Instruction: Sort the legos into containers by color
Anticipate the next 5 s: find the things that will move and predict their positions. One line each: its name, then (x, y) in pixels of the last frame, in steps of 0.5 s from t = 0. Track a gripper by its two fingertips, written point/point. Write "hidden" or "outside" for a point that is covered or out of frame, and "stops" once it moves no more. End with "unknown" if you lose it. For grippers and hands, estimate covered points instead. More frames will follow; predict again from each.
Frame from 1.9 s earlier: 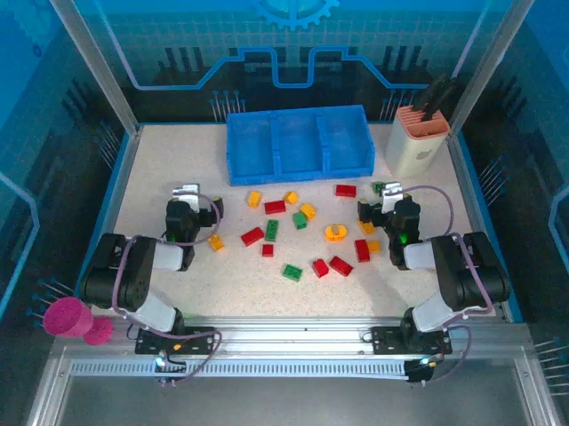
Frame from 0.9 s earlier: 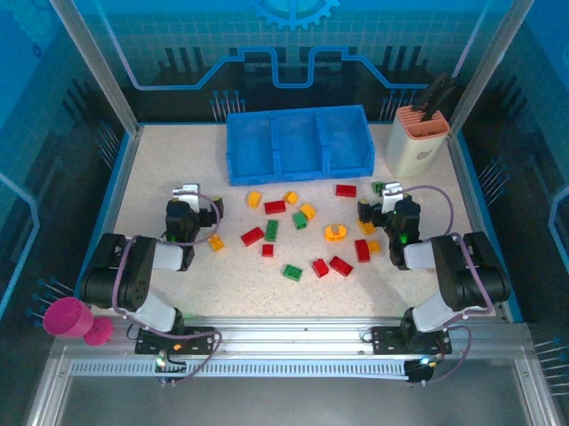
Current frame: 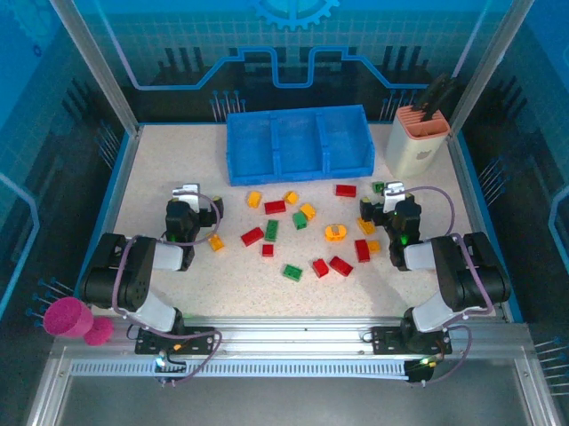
small green brick: (379, 187) (379, 187) (379, 187) hidden hidden hidden hidden hidden (340, 161) stops
robot's left gripper: (185, 198)/(215, 198) (181, 187)/(212, 186) (179, 146)/(215, 144) (190, 161)/(224, 162) (197, 161)/(230, 164) (200, 162)/(233, 165) (200, 161)/(233, 165) (200, 161)/(233, 165) (201, 162)/(234, 167) (202, 164)/(234, 169) (209, 167)/(241, 172)
robot's right gripper: (367, 198)/(398, 195) (378, 183)/(410, 182) (383, 176)/(414, 181) (370, 190)/(392, 192) (371, 187)/(387, 187) (375, 191)/(384, 190) (371, 176)/(380, 175) (345, 142)/(353, 140) (340, 155)/(350, 151) (345, 157)/(361, 153) (361, 211)/(382, 209)

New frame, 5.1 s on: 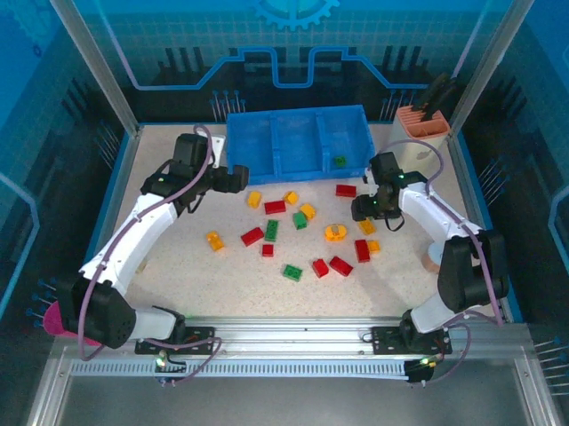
curved yellow brick: (365, 225) (365, 225) (365, 224) hidden hidden hidden (292, 167) stops
robot's left gripper: (210, 167)/(242, 173) (213, 169)/(244, 175) (214, 170)/(246, 176) (215, 172)/(246, 179) (212, 179)/(243, 185) (227, 219)/(255, 231) (233, 233)/(257, 247) (240, 231)/(260, 246) (249, 238)/(260, 246) (251, 240)/(259, 245) (248, 169)/(257, 171)
robot's right gripper: (358, 215)/(380, 213) (355, 228)/(375, 225) (360, 228)/(367, 226) (332, 185)/(340, 183) (298, 155)/(305, 152) (291, 163)/(299, 159) (287, 163)/(300, 156) (294, 166)/(308, 159) (303, 182)/(319, 176) (328, 212)/(346, 208) (369, 230)/(390, 234)

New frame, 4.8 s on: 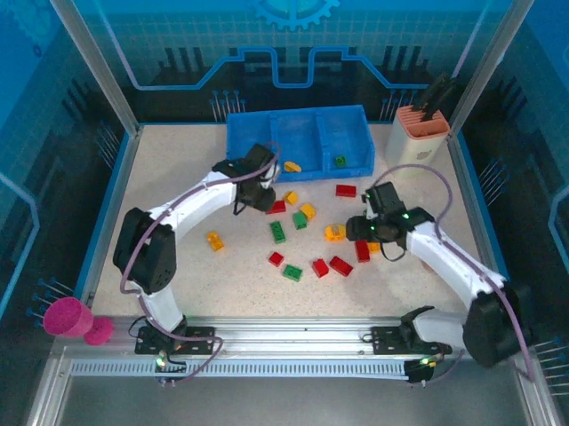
long green brick: hidden (392, 209) (392, 209) (392, 209) (392, 209) (393, 210) (386, 198) (376, 180) (356, 154) (347, 148) (346, 151)
robot's left gripper: (258, 200)/(266, 204) (240, 160)/(249, 161) (241, 159)/(253, 161) (240, 157)/(258, 159) (242, 136)/(264, 138) (234, 119)/(260, 122) (217, 141)/(246, 144) (196, 166)/(229, 174) (184, 163)/(220, 175) stops
robot's right gripper: (352, 231)/(371, 231) (395, 217)/(415, 226) (394, 208)/(411, 217) (390, 192)/(406, 200) (382, 198)/(399, 204) (385, 203)/(396, 206) (388, 211)/(396, 212) (366, 162)/(375, 161) (342, 133)/(350, 130) (338, 143)/(347, 140) (334, 147)/(348, 142)

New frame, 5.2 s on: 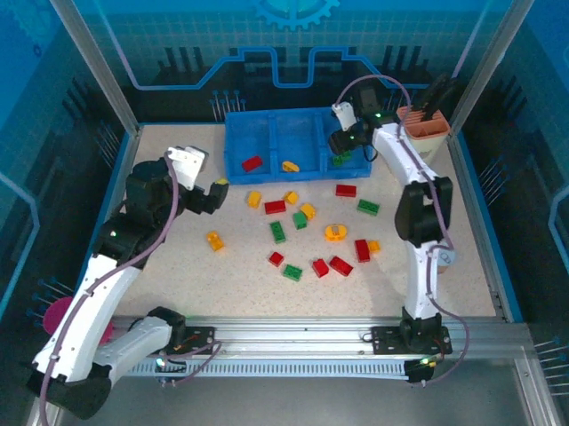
long green brick: (368, 207) (368, 207) (368, 207) (368, 208) hidden (365, 209) hidden hidden hidden (345, 165) hidden
robot's left gripper: (184, 163)/(221, 179) (193, 163)/(228, 183) (203, 165)/(237, 187) (209, 167)/(241, 190) (223, 171)/(251, 197) (221, 173)/(249, 200) (211, 171)/(241, 199) (208, 169)/(239, 196) (213, 172)/(244, 195) (230, 198)/(261, 207) (245, 215)/(273, 214)
robot's right gripper: (333, 147)/(348, 139) (345, 201)/(355, 186) (366, 201)/(374, 187) (361, 208)/(369, 195) (362, 215)/(368, 204) (364, 210)/(368, 205) (350, 184)/(354, 178) (338, 156)/(342, 150) (337, 158)/(342, 150) (334, 154)/(348, 134) (338, 139)/(364, 117)

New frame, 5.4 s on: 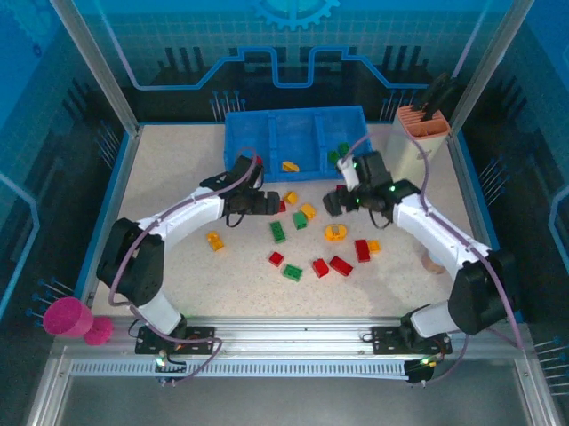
small yellow brick: hidden hidden (254, 201) (253, 202) (253, 204) hidden hidden hidden hidden hidden (308, 159)
robot's left gripper: (243, 205)/(272, 205) (241, 191)/(266, 193) (244, 192)/(265, 195) (246, 198)/(261, 200) (247, 200)/(256, 201) (246, 196)/(256, 197) (279, 145)/(288, 146) (292, 148)/(301, 149) (292, 155)/(303, 157) (292, 150)/(309, 153) (262, 97)/(290, 100)
robot's right gripper: (330, 200)/(359, 188) (328, 242)/(357, 235) (332, 242)/(361, 235) (332, 237)/(362, 231) (324, 227)/(353, 220) (309, 225)/(336, 218) (289, 227)/(310, 220) (286, 223)/(304, 216) (291, 226)/(305, 220) (293, 225)/(302, 221) (318, 186)/(327, 184)

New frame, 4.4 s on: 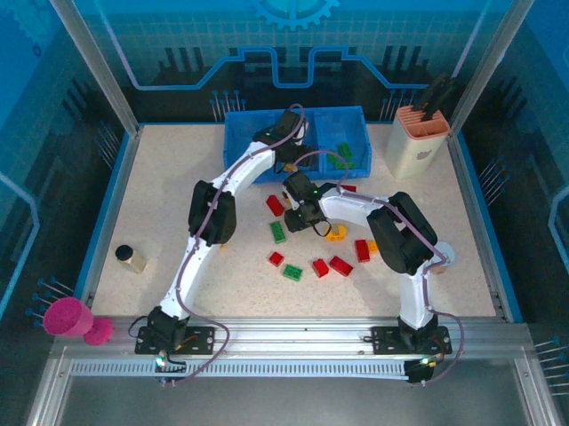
robot's left gripper: (292, 155)/(308, 158) (278, 103)/(303, 107) (226, 117)/(257, 120) (200, 145)/(233, 147) (206, 153)/(237, 154) (190, 161)/(223, 161) (187, 185)/(219, 187) (193, 185)/(225, 190) (195, 187)/(227, 192) stops
robot's right gripper: (293, 225)/(303, 221) (305, 206)/(314, 202) (335, 149)/(344, 147) (340, 134)/(349, 133) (335, 134)/(348, 133) (334, 135)/(347, 134) (288, 192)/(302, 188) (268, 230)/(285, 226) (274, 237)/(289, 232) (304, 228)/(312, 224) (338, 151)/(347, 149)

